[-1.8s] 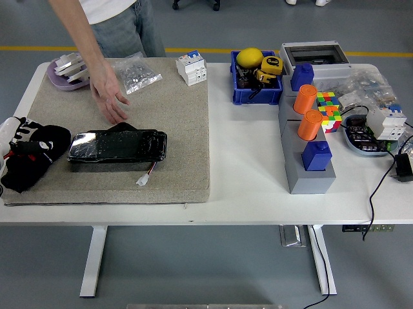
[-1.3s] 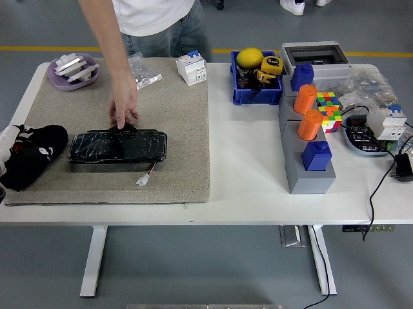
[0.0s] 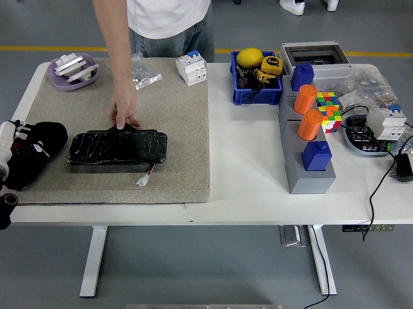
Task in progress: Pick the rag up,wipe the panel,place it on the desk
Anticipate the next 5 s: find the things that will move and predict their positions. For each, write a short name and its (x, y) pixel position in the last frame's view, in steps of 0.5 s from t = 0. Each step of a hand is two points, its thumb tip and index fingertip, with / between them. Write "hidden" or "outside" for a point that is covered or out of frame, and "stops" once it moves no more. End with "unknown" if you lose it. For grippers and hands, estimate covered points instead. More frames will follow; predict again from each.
black rag with red trim: (34, 154) (39, 140) (72, 140) (104, 141) (134, 146) (137, 148) (102, 145) (72, 146) (80, 146) (126, 146) (158, 149)
left robot hand: (47, 149)/(37, 130) (51, 134)/(43, 115) (84, 136)/(78, 116) (112, 139)/(110, 119) (144, 144)/(145, 124) (147, 145)/(148, 126) (111, 142)/(109, 122) (81, 142)/(76, 123) (90, 143)/(85, 123) (136, 145)/(136, 124) (167, 149)/(169, 129)

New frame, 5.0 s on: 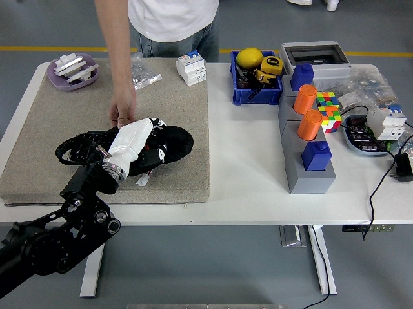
black rag with red trim: (158, 149) (136, 146) (99, 145) (74, 145) (85, 144) (125, 146) (137, 148) (122, 146) (93, 145) (66, 147) (45, 146)
left robot hand: (167, 149)/(169, 129) (145, 145)/(146, 125) (110, 143)/(106, 123) (85, 141)/(79, 122) (94, 140)/(89, 122) (134, 143)/(133, 124) (147, 146)/(147, 127) (131, 144)/(130, 124) (103, 142)/(98, 123) (76, 144)/(68, 125) (54, 142)/(45, 123)
human hand on the right: (121, 128)/(132, 126) (120, 129)/(132, 126) (120, 129)/(133, 126) (120, 129)/(134, 126) (120, 129)/(134, 126) (121, 129)/(133, 126) (120, 129)/(132, 126) (120, 129)/(133, 126) (120, 129)/(133, 126) (119, 129)/(133, 126) (128, 90)/(132, 92)

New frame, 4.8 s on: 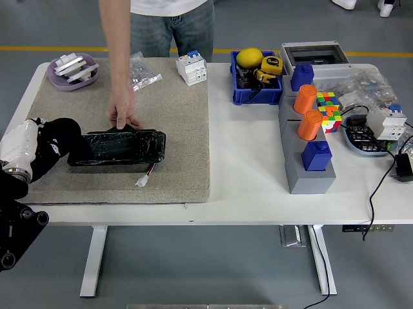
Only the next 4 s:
black rag with red trim: (50, 148) (37, 142) (36, 152) (35, 157) stops
left robot hand: (59, 144)/(50, 126) (46, 138)/(37, 120) (45, 147)/(38, 128) (46, 151)/(41, 127) (51, 148)/(38, 119) (52, 140)/(34, 114) (60, 120)/(39, 97) (52, 107)/(35, 90) (39, 87)/(25, 69)
human hand on the right: (120, 129)/(134, 126) (140, 32)/(130, 42) outside outside outside outside outside outside outside

